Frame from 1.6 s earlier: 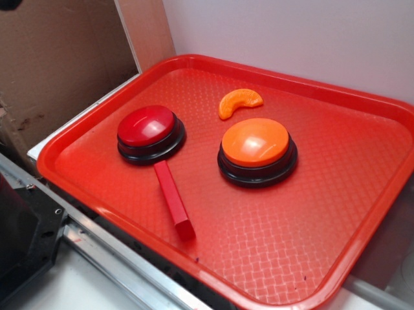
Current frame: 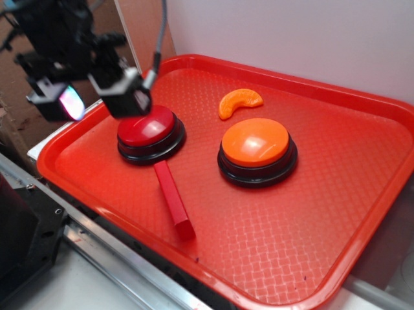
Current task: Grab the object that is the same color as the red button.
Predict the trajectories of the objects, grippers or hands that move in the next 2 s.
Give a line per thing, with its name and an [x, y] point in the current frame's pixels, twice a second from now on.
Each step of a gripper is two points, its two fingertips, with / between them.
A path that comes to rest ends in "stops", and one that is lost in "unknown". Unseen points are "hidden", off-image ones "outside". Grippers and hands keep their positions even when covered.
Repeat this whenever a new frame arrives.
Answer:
red rectangular block: [174, 201] [174, 201] [172, 201] [161, 191] [140, 158]
robot's right gripper: [84, 122]/[137, 114] [145, 181]/[198, 176] [160, 195]/[207, 191] [160, 190]/[188, 189] [132, 111]/[157, 110]

